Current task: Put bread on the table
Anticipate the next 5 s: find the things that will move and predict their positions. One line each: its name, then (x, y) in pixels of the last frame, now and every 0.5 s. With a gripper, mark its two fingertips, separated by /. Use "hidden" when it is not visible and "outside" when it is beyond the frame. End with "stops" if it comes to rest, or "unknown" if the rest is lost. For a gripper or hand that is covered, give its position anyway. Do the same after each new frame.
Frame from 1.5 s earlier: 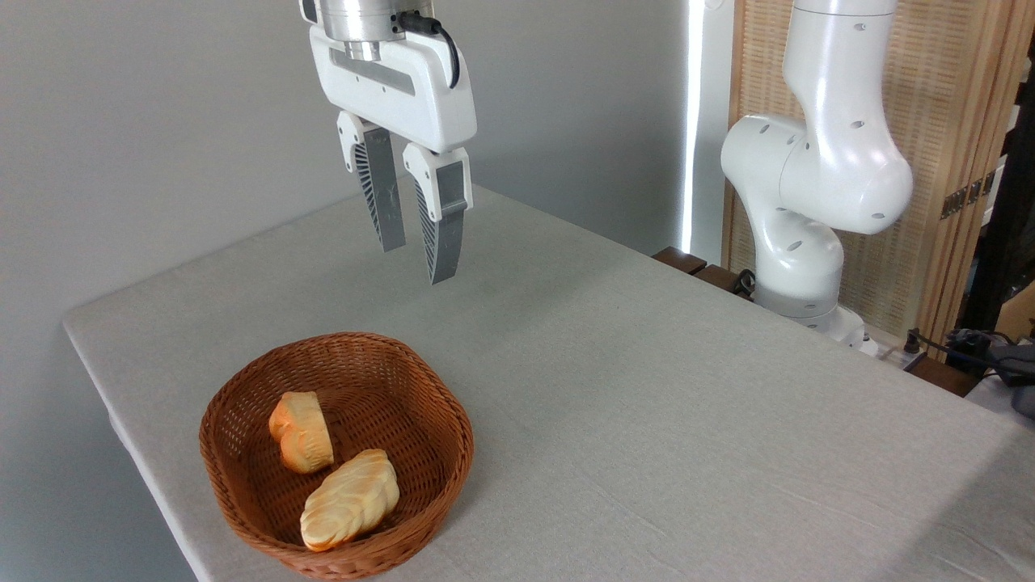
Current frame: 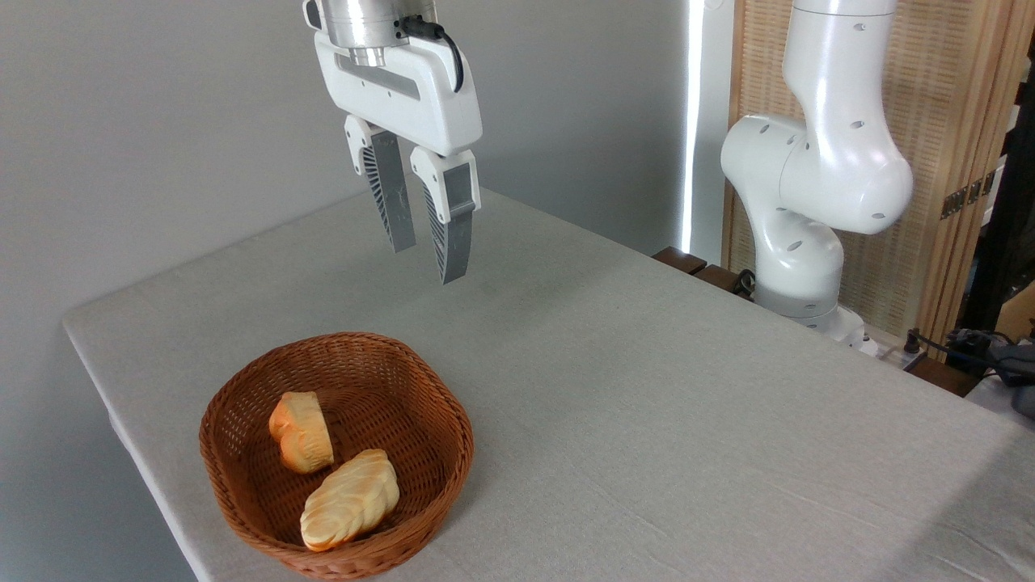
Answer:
orange-topped muffin-shaped bread: (301, 432) (301, 432) (301, 432) (301, 432) (301, 431) (302, 429) (302, 428) (300, 428) (294, 421) (285, 378) (347, 321)
robot gripper: (404, 249)/(453, 281) (360, 260)/(403, 297) (320, 280)/(358, 321) (296, 337)/(329, 381) (286, 377)/(315, 422) (295, 394)/(323, 438) (301, 405)/(329, 448) (303, 409)/(329, 448) (302, 409)/(320, 435) (296, 366)/(315, 392) (356, 310)/(377, 333)

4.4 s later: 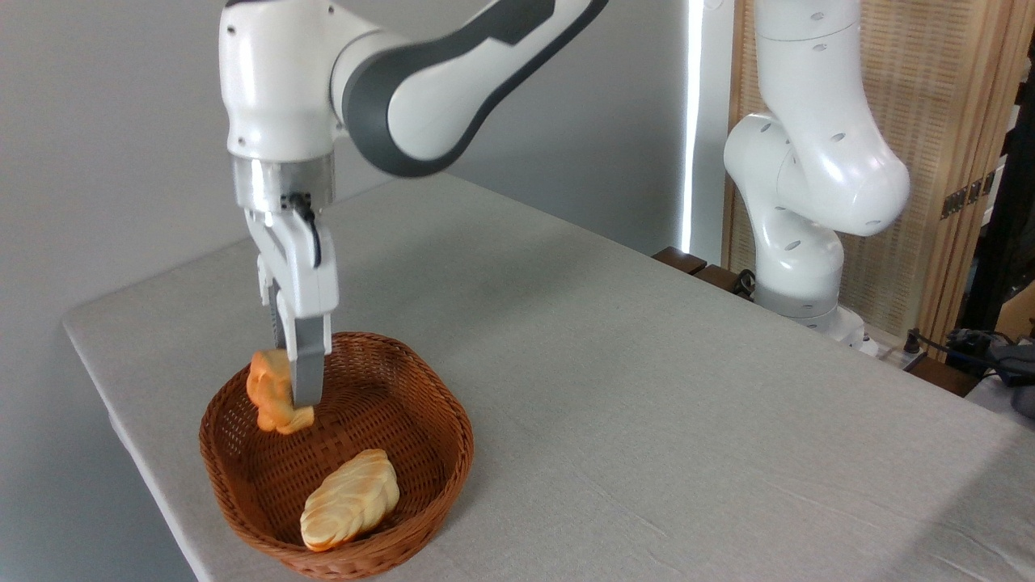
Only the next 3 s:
orange-topped muffin-shaped bread: (278, 391) (326, 330) (414, 294) (440, 300) (466, 306) (475, 323) (471, 325)
robot gripper: (289, 378)/(307, 404) (336, 320)/(357, 344) (419, 283)/(443, 304) (442, 290)/(466, 310) (466, 297)/(490, 317) (459, 291)/(493, 320) (424, 267)/(458, 299)

